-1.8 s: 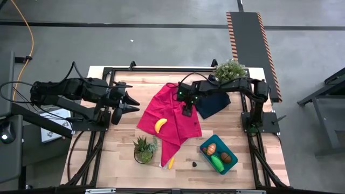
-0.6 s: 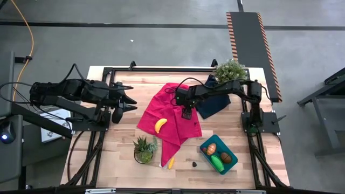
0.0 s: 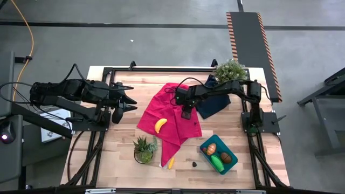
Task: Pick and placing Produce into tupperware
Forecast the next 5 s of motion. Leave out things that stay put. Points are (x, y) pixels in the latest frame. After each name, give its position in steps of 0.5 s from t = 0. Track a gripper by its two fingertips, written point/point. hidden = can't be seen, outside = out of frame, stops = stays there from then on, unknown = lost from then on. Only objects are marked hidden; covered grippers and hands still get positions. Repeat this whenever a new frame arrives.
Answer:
dark red berry: hidden hidden hidden hidden hidden hidden (211, 130) (221, 137) (231, 144) (229, 150) hidden
robot's left gripper: (137, 104)/(137, 108) (136, 104)/(137, 108) (136, 104)/(137, 108) (136, 104)/(136, 109) (136, 105)/(136, 109) (136, 105)/(136, 110) (136, 106)/(137, 109) (140, 105)/(141, 108) (144, 104)/(145, 107) stops
robot's right gripper: (185, 111)/(185, 108) (185, 111)/(185, 109) (186, 110)/(186, 108) (191, 116)/(192, 114) (194, 124)/(195, 123) (201, 128)/(201, 126) (218, 130)/(218, 128) (229, 138)/(229, 136) (232, 145)/(232, 143) (229, 153)/(229, 151) (226, 155)/(226, 153)

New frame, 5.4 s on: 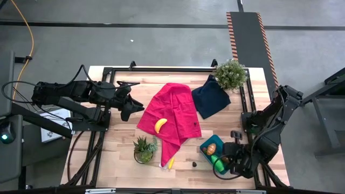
robot's left gripper: (143, 106)/(144, 109) (143, 106)/(144, 109) (143, 106)/(144, 109) (143, 106)/(144, 109) (143, 106)/(144, 109) (142, 106)/(143, 109) (142, 106)/(143, 110) (142, 109)/(142, 112) (141, 109)/(142, 113) (139, 110)/(139, 114) (139, 110)/(139, 114)
robot's right gripper: (224, 154)/(224, 152) (222, 152)/(222, 150) (220, 155)/(221, 154) (217, 151)/(217, 149) (218, 152)/(218, 150) (220, 154)/(221, 150) (210, 143)/(211, 138) (197, 126)/(200, 123) (196, 119)/(199, 117) (194, 125)/(198, 123) (194, 124)/(197, 122)

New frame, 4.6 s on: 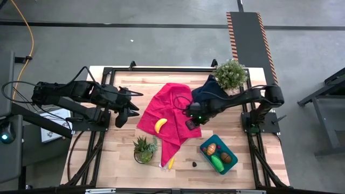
robot's right gripper: (194, 125)/(198, 123) (194, 123)/(197, 122) (192, 123)/(196, 121) (194, 123)/(197, 122) (194, 124)/(196, 122) (194, 124)/(196, 123) (195, 124)/(197, 123) (195, 124)/(196, 123) (189, 117)/(190, 117) (191, 112)/(192, 111) (196, 114)/(196, 113)

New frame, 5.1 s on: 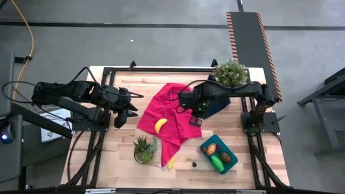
robot's right gripper: (197, 115)/(197, 114) (205, 127)/(205, 125) (211, 138)/(210, 137) (217, 139)/(216, 137) (221, 148)/(220, 147) (219, 152)/(219, 150) (219, 151)/(219, 150) (218, 151)/(218, 150) (218, 153)/(217, 149) (217, 153)/(216, 149) (215, 154)/(215, 149)

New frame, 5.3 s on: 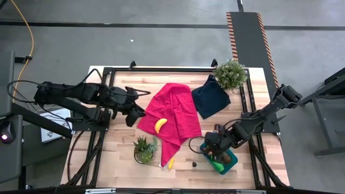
robot's left gripper: (145, 111)/(146, 114) (148, 113)/(150, 116) (153, 116)/(155, 120) (153, 112)/(156, 115) (154, 114)/(159, 120) (156, 119)/(162, 125) (158, 121)/(163, 126) (159, 121)/(164, 126) (159, 122)/(163, 126) (159, 122)/(162, 125) (162, 123)/(165, 126)
robot's right gripper: (210, 149)/(211, 145) (210, 131)/(211, 127) (208, 126)/(209, 122) stops

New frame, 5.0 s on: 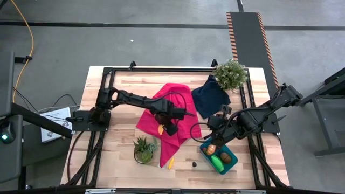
yellow toy banana: (162, 127) (170, 123) (182, 112) (197, 106) (193, 108) (197, 107) (199, 110) (203, 110) (205, 111) (207, 113) (208, 114)
robot's left gripper: (162, 123)/(165, 126) (171, 119)/(174, 122) (182, 109)/(185, 113) (195, 102)/(198, 106) (192, 104)/(194, 108) (197, 103)/(199, 107) (199, 106)/(201, 111) (204, 105)/(206, 109) (205, 108)/(207, 112) (206, 109)/(209, 113) (208, 111)/(210, 115)
robot's right gripper: (211, 127)/(212, 122) (222, 114)/(224, 110) (224, 119)/(226, 115) (215, 125)/(217, 122) (211, 127)/(212, 126) (213, 121)/(211, 120) (207, 118)/(203, 112) (207, 118)/(202, 110) (207, 119)/(201, 111) (207, 120)/(200, 112) (206, 120)/(201, 114)

